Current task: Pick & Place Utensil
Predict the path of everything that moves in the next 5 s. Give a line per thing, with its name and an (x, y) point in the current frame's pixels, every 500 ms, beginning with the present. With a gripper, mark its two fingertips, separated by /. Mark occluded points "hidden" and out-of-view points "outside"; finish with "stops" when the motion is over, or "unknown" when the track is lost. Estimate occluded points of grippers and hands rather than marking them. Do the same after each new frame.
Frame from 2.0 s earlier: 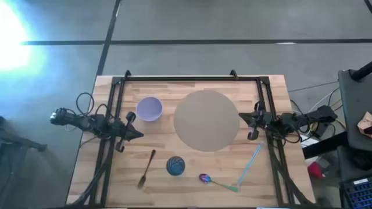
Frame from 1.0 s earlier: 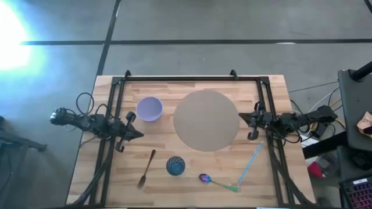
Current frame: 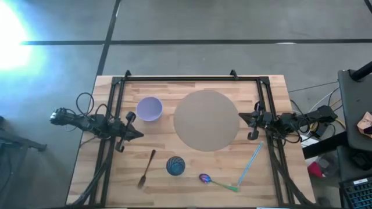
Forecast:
robot's left gripper: (144, 137)/(144, 137) (144, 137)/(144, 137) (144, 137)/(144, 137) (144, 137)/(144, 137) (145, 134)/(145, 134) (145, 134)/(145, 134) (145, 134)/(145, 134) (145, 134)/(145, 134) (145, 134)/(145, 134) (145, 133)/(145, 133) (144, 112)/(145, 118)

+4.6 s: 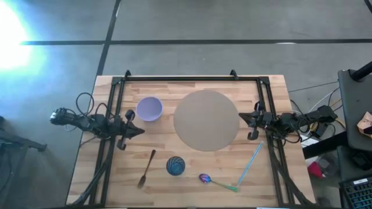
robot's left gripper: (145, 132)/(145, 132) (142, 109)/(144, 115) (135, 98)/(138, 102) (134, 91)/(139, 95) (140, 91)/(145, 94) (141, 91)/(146, 94) (139, 93)/(143, 96) (140, 95)/(145, 98) (140, 96)/(145, 99) (141, 97)/(145, 101) (142, 99)/(146, 103)

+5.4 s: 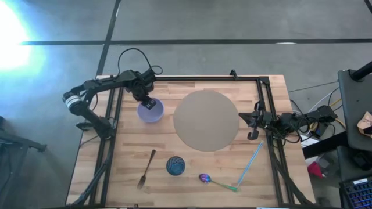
lavender bowl: (151, 110) (152, 110) (152, 110) (153, 103) (166, 102) (177, 101) (181, 100) (184, 98) (183, 93) stops
robot's left gripper: (143, 101)/(146, 104) (145, 102)/(145, 102) (144, 101)/(144, 101) (145, 95)/(145, 95) (158, 93)/(158, 93) (168, 93)/(168, 93) (170, 91)/(170, 91) (174, 89)/(174, 89) (170, 85)/(170, 85) stops
robot's right gripper: (239, 114)/(239, 114) (239, 114)/(239, 114) (239, 114)/(239, 114) (239, 114)/(239, 114) (239, 114)/(239, 114) (239, 114)/(239, 114) (243, 110)/(243, 110) (241, 108)/(241, 105) (228, 106)/(232, 98) (213, 109)/(217, 101) (200, 104)/(205, 97)

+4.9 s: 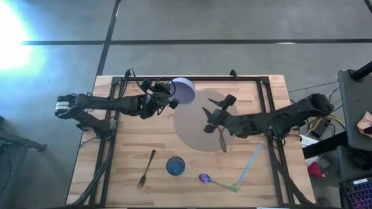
lavender bowl: (182, 91) (181, 91) (183, 93) (185, 94) (186, 95) (188, 100) (192, 102) (202, 100) (210, 96) (211, 100) (209, 111)
robot's left gripper: (169, 84)/(169, 84) (168, 83)/(168, 83) (171, 86)/(171, 86) (171, 86)/(171, 86) (173, 87)/(173, 87) (176, 90)/(178, 93) (176, 88)/(181, 94) (175, 87)/(180, 93) (174, 89)/(178, 95) stops
robot's right gripper: (203, 106)/(208, 99) (192, 99)/(197, 92) (191, 95)/(197, 89) (192, 93)/(195, 89) (196, 90)/(196, 90) (196, 92)/(196, 92) (200, 92)/(200, 92) (210, 91)/(210, 91) (220, 83)/(220, 83) (218, 93)/(218, 93) (216, 104)/(216, 104)

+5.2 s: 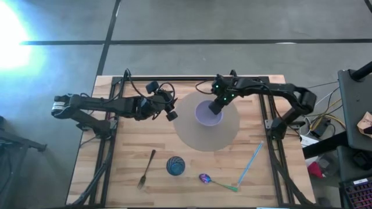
lavender bowl: (209, 113) (205, 119) (205, 122) (206, 124) stops
robot's left gripper: (173, 91)/(177, 97) (173, 91)/(177, 97) (173, 91)/(177, 97) (173, 91)/(177, 97) (173, 91)/(177, 97) (173, 91)/(177, 97) (173, 92)/(177, 98) (175, 96)/(178, 102) (176, 103)/(179, 109) (172, 115)/(173, 121) (171, 128)/(172, 135)
robot's right gripper: (215, 106)/(215, 106) (211, 110)/(211, 110) (210, 113)/(210, 113) (211, 114)/(211, 114) (212, 114)/(212, 114) (212, 115)/(213, 113) (211, 114)/(214, 110) (214, 108)/(217, 104) (221, 114)/(223, 109) (219, 120)/(221, 115) (219, 120)/(220, 116)

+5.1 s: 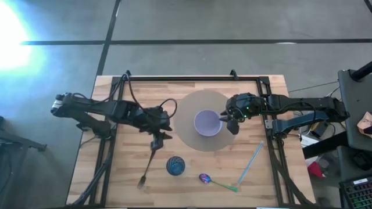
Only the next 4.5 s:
blue swirled glass: (176, 166) (176, 166) (176, 166) (176, 166) (176, 166) (175, 165) (173, 162) (172, 160) (172, 141) (172, 109)
robot's left gripper: (171, 130)/(172, 137) (173, 138)/(173, 146) (171, 147)/(171, 154) (172, 151)/(173, 158) (173, 152)/(173, 159) (173, 153)/(174, 160) (173, 156)/(173, 157) (172, 155)/(173, 155) (172, 131)/(172, 131) (168, 100)/(168, 100)
robot's right gripper: (219, 119)/(220, 115) (219, 119)/(220, 115) (220, 120)/(221, 116) (220, 121)/(221, 117) (220, 121)/(221, 117) (220, 121)/(221, 117) (220, 121)/(221, 118) (220, 121)/(221, 117) (220, 122)/(221, 119) (221, 129)/(221, 127)

